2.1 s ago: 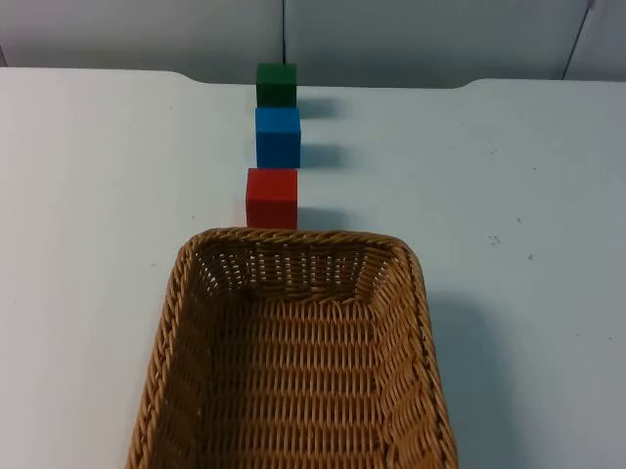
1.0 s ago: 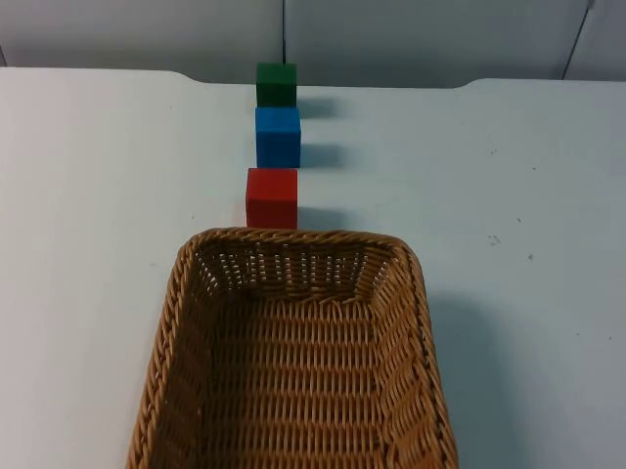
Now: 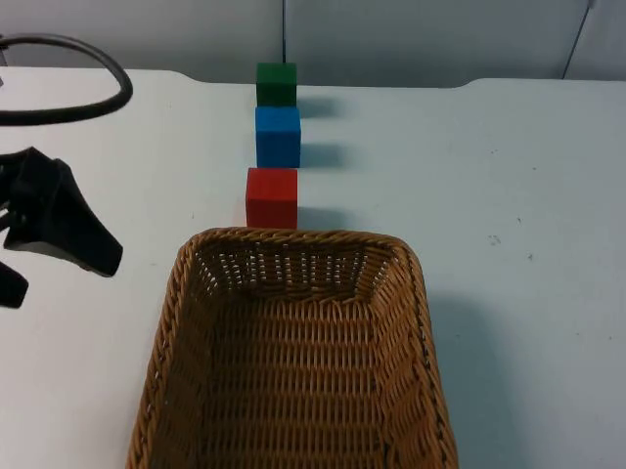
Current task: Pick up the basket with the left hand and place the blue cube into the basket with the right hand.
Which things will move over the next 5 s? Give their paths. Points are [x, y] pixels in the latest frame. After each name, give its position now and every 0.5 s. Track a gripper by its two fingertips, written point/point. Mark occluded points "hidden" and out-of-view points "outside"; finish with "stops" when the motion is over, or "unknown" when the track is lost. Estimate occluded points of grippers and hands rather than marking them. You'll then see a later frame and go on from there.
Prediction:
wicker basket: [292, 363] [292, 363] [292, 363] [292, 363] [289, 363] [273, 362] [231, 323] [171, 273] [81, 222] [83, 204] [77, 198]
robot's left gripper: [23, 302]/[98, 280] [69, 329]/[136, 307] [109, 329]/[178, 321] [109, 376]/[179, 365] [116, 386]/[182, 373] [158, 374]/[169, 371] [160, 333]/[171, 330] [58, 245]/[70, 241] outside outside outside

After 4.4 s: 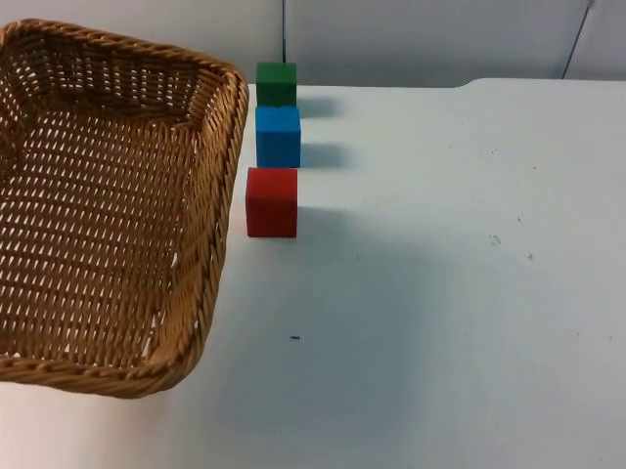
wicker basket: [84, 205] [79, 200] [73, 194] [68, 190] stops
robot's right gripper: outside outside outside outside outside outside/[367, 11] [255, 43]/[339, 58] [252, 72]/[332, 88] [238, 87]/[313, 103] [250, 115]/[322, 128] [250, 132]/[320, 144]

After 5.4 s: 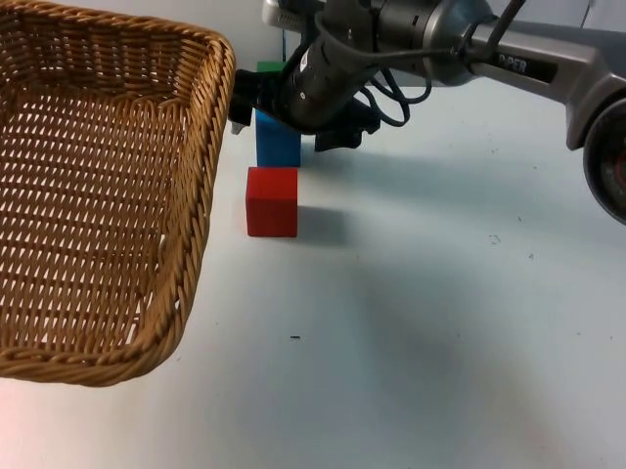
wicker basket: [65, 190] [65, 190] [65, 190] [71, 190] [76, 190] [76, 196] [74, 204] [73, 206] [73, 207] [74, 210] [66, 199]
blue cube: [278, 137] [278, 129] [278, 121] [272, 24] hidden hidden [116, 106] [121, 140] [121, 139] [120, 154] [111, 149]
robot's right gripper: [243, 136]/[308, 148] [254, 134]/[296, 142] [254, 119]/[294, 128] [248, 25]/[295, 28] outside outside [73, 98]/[134, 87] [80, 138]/[137, 125] [79, 136]/[138, 124] [61, 72]/[144, 57] outside

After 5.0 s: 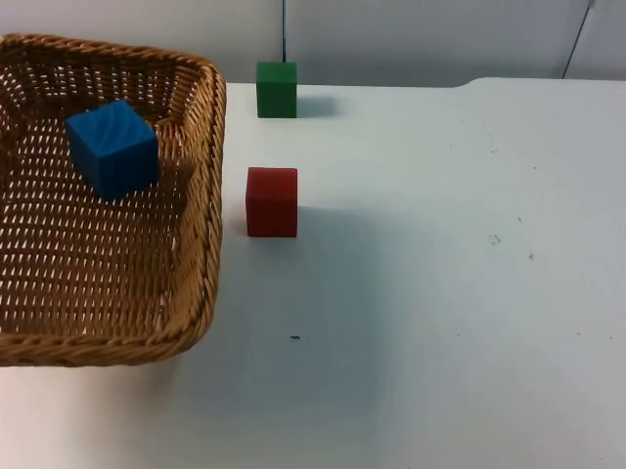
wicker basket: [66, 199] [70, 255] [59, 276] [53, 277] stops
blue cube: [111, 149] [112, 212] [102, 227] [96, 228] stops

